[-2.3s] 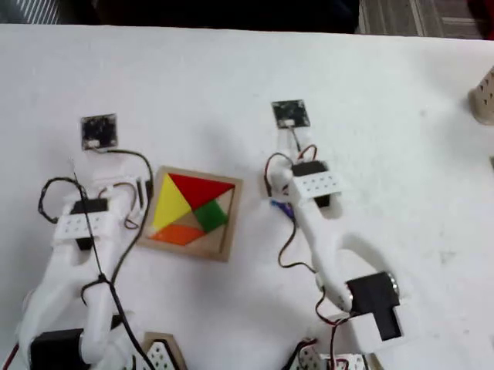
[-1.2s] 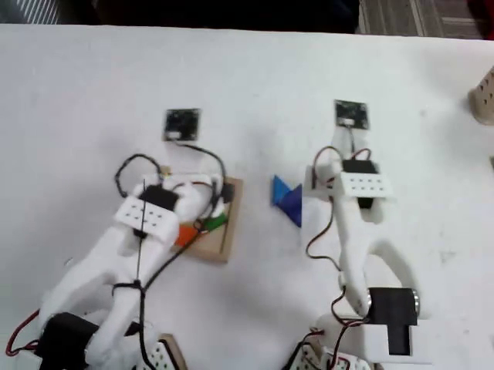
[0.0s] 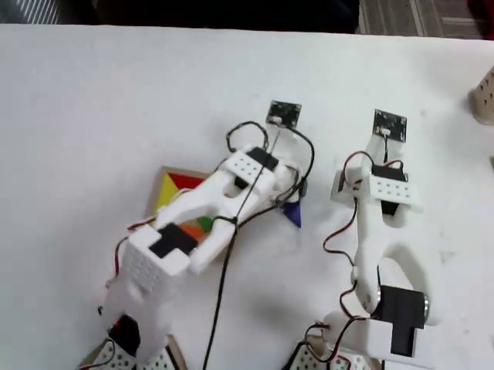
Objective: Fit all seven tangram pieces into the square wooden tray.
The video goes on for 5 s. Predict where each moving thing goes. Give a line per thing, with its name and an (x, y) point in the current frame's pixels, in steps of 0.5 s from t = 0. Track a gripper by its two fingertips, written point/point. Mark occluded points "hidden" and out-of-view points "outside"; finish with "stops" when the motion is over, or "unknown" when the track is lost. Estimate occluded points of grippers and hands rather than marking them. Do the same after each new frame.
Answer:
small light blue triangle: hidden (273, 197) (272, 196) hidden hidden hidden hidden hidden (220, 207) (221, 213) (218, 219)
dark blue triangle: (292, 207) (272, 216) (270, 218) stops
left gripper: (276, 190)/(300, 194) (269, 194)/(286, 200) (268, 193)/(281, 199) (265, 189)/(278, 195) (253, 190)/(266, 196) (236, 196)/(249, 202) (222, 203)/(234, 209) (218, 214)/(228, 222) (216, 202)/(231, 207) (217, 209)/(232, 215) (215, 208)/(230, 213)

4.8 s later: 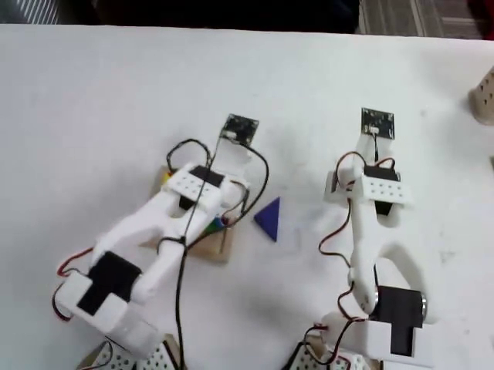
small light blue triangle: (218, 217) (217, 221) hidden hidden hidden hidden hidden (225, 190) hidden hidden hidden
left gripper: (214, 214)/(228, 220) (218, 199)/(232, 203) (221, 206)/(234, 211) (225, 213)/(235, 219) (229, 217)/(237, 224) (233, 209)/(243, 215) (232, 207)/(242, 212) (221, 198)/(229, 201) (215, 190)/(227, 193) (216, 189)/(236, 191) (218, 187)/(244, 190)

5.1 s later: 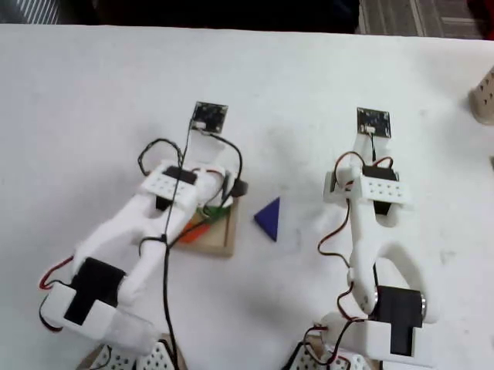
left gripper: (218, 187)/(246, 190) (218, 184)/(247, 183) (218, 186)/(235, 190) (216, 188)/(227, 196) (214, 190)/(219, 202) (210, 193)/(211, 208) (211, 193)/(215, 207) (217, 192)/(230, 195) (205, 190)/(223, 180) (202, 190)/(218, 183) (209, 195)/(222, 191)

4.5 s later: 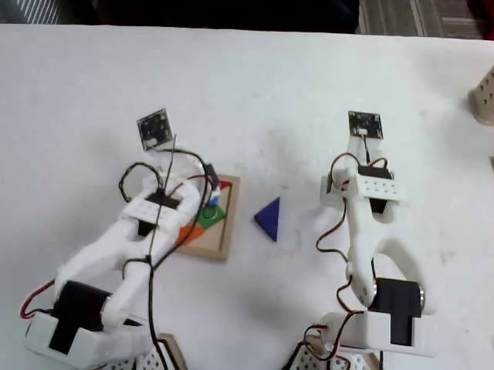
small light blue triangle: (211, 197) (216, 204) (220, 210) (222, 212) (226, 211) (230, 210) (230, 210) hidden (226, 197) hidden hidden
left gripper: (202, 190)/(218, 183) (209, 195)/(222, 191) (215, 199)/(227, 199) (214, 209)/(222, 210) (214, 212)/(222, 213) (219, 206)/(227, 207) (225, 201)/(234, 202) (233, 218)/(240, 220) (222, 207)/(230, 209) (230, 208)/(237, 210) (243, 214)/(251, 217)

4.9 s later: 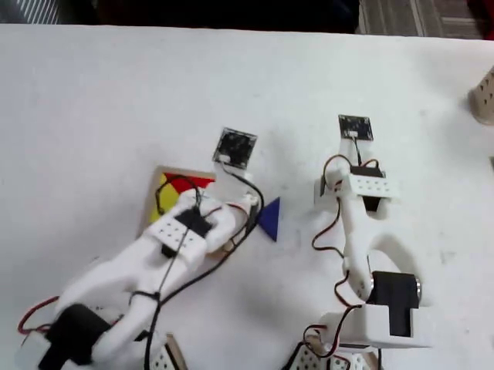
dark blue triangle: (269, 219) (269, 219) (269, 219) (269, 219) (269, 219) (269, 219) (269, 219) (269, 219) (273, 215) (277, 212) (281, 212)
left gripper: (245, 215)/(252, 218) (238, 210)/(245, 213) (231, 205)/(238, 207) (225, 206)/(233, 208) (220, 209)/(228, 211) (232, 213)/(245, 218) (244, 217)/(262, 225) (256, 220)/(279, 232) (260, 217)/(280, 228) (263, 215)/(281, 224) (268, 213)/(284, 221)

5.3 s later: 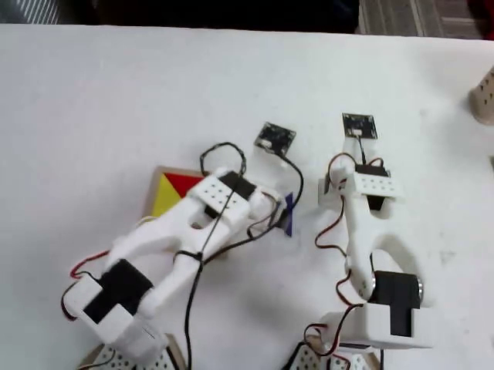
dark blue triangle: (284, 214) (284, 215) (283, 216) (285, 217) (287, 216) (288, 216) (288, 216) (287, 217) (286, 219) (288, 220) (286, 226)
left gripper: (271, 214)/(287, 221) (272, 210)/(291, 216) (273, 214)/(297, 220) (277, 216)/(294, 224) (269, 209)/(280, 216) (230, 192)/(238, 196) (185, 179)/(192, 181) (167, 176)/(175, 177) stops
right gripper: (322, 197)/(328, 197) (330, 194)/(337, 195) (330, 194)/(337, 195) (330, 194)/(337, 195) (330, 194)/(337, 195) (321, 192)/(328, 193) (293, 194)/(300, 195) (266, 201)/(277, 203) (264, 203)/(277, 206) (270, 203)/(281, 206) (262, 214)/(274, 212)

